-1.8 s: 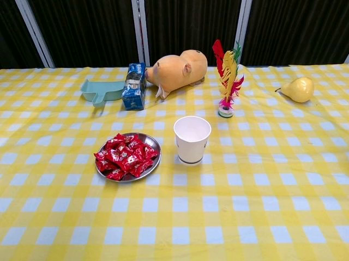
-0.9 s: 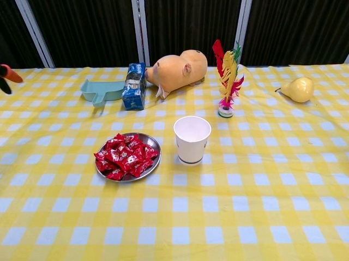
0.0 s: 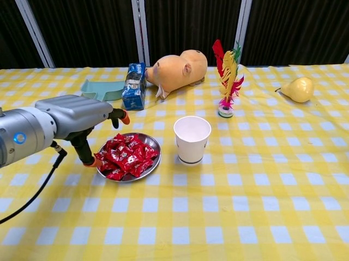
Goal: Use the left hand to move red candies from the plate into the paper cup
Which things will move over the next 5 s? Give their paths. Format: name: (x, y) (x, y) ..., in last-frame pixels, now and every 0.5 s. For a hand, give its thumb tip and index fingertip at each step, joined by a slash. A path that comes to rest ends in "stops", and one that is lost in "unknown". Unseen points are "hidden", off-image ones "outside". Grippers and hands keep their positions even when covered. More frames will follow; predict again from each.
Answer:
red wrapped candy: (125, 154) (125, 154) (127, 156) (129, 133) (158, 113) (187, 114) hidden hidden hidden hidden hidden
red wrapped candy: (141, 167) (143, 166) (151, 162) (152, 162) (152, 162) (152, 162) (152, 162) (152, 162) (152, 162) (153, 161) (159, 161)
red wrapped candy: (129, 163) (129, 162) (128, 169) (127, 170) (127, 170) (127, 170) (127, 170) (127, 170) (127, 170) (130, 169) (131, 170)
left robot hand: (100, 163)/(128, 123) (119, 170)/(138, 141) (124, 163)/(131, 150) (128, 139)/(134, 127) (156, 120)/(162, 109) (185, 121)/(190, 110) (199, 129)/(206, 112) (196, 119)/(206, 95) (124, 159)/(146, 121) (125, 168)/(142, 136) (126, 171)/(137, 150)

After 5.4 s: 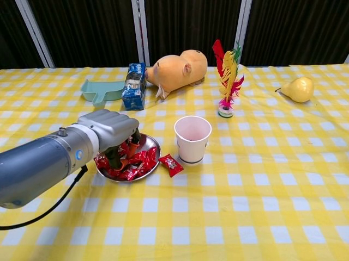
red wrapped candy: (123, 149) (123, 113) (166, 96) (175, 140) (170, 185) stops
red wrapped candy: (120, 157) (122, 157) (122, 157) (122, 157) (122, 157) (122, 157) (122, 157) (122, 157) (123, 158) (126, 160) (129, 161)
red wrapped candy: (151, 155) (151, 155) (151, 155) (151, 155) (151, 155) (151, 155) (151, 155) (151, 155) (151, 155) (150, 151) (147, 144)
left robot hand: (127, 162)/(130, 156) (129, 128)/(131, 125) (172, 113)/(174, 110) (200, 127)/(201, 120) (198, 128)/(205, 112) (164, 126)/(176, 99) (97, 127)/(115, 90) (74, 152)/(95, 118) (97, 164)/(115, 136) (114, 166)/(127, 146) (122, 167)/(131, 154)

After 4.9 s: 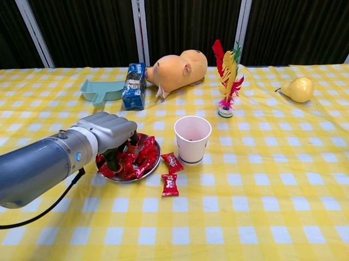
red wrapped candy: (128, 162) (129, 146) (142, 113) (171, 106) (189, 120) (195, 135) (193, 139) stops
red wrapped candy: (133, 173) (133, 172) (131, 172) (131, 172) (131, 172) (131, 172) (131, 172) (131, 172) (131, 172) (135, 169) (134, 147)
red wrapped candy: (148, 145) (146, 144) (147, 144) (147, 144) (147, 144) (147, 144) (147, 144) (147, 144) (147, 144) (146, 153) (143, 153)
left robot hand: (121, 167)/(130, 154) (122, 151)/(129, 139) (136, 118)/(143, 106) (166, 110)/(171, 98) (185, 121)/(191, 107) (194, 133)/(201, 114) (176, 116)/(187, 89) (125, 160)/(143, 130) (127, 174)/(144, 146) (132, 175)/(143, 153) (133, 160)/(138, 142)

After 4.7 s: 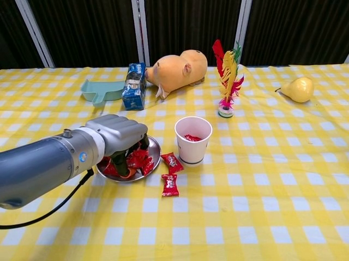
red wrapped candy: (136, 160) (132, 139) (153, 96) (189, 113) (200, 124) (196, 128) stops
red wrapped candy: (143, 156) (143, 151) (143, 151) (143, 151) (143, 151) (143, 151) (143, 151) (143, 151) (143, 152) (141, 157) (136, 160)
left robot hand: (135, 171)/(140, 154) (131, 152)/(137, 134) (153, 110)/(158, 92) (188, 127)/(193, 108) (201, 134)/(209, 113) (190, 125)/(201, 102) (148, 135)/(162, 110) (127, 159)/(144, 131) (131, 173)/(148, 146) (135, 173)/(146, 154) (135, 167)/(141, 156)

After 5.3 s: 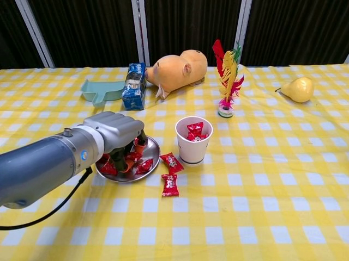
red wrapped candy: (170, 185) (170, 185) (170, 185) (170, 185) (170, 185) (170, 185) (170, 185) (170, 185) (168, 184) (175, 167) (189, 141)
red wrapped candy: (133, 157) (137, 120) (180, 111) (200, 120) (202, 131) stops
left robot hand: (133, 163)/(137, 154) (135, 126)/(140, 117) (179, 118)/(183, 109) (189, 122)/(199, 104) (177, 125)/(195, 92) (147, 165)/(184, 135) (153, 184)/(184, 163) (160, 188)/(185, 171) (162, 188)/(176, 176) (170, 172)/(179, 162) (185, 148)/(194, 137)

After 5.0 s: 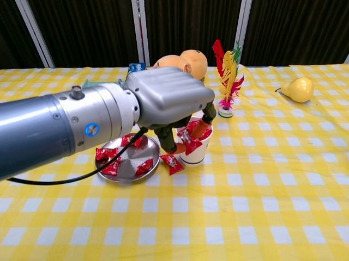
red wrapped candy: (172, 163) (172, 163) (172, 163) (172, 163) (172, 163) (172, 163) (173, 165) (177, 176) stops
red wrapped candy: (189, 141) (190, 120) (188, 128) stops
left robot hand: (185, 148)/(194, 137) (189, 129)/(196, 116) (195, 135)/(212, 110) (153, 123)/(163, 110) (130, 131)/(139, 133) (153, 145)/(163, 142) (164, 155)/(172, 154) (165, 159)/(169, 167) (161, 169)/(168, 159) (160, 177)/(168, 162) (162, 184)/(170, 169)

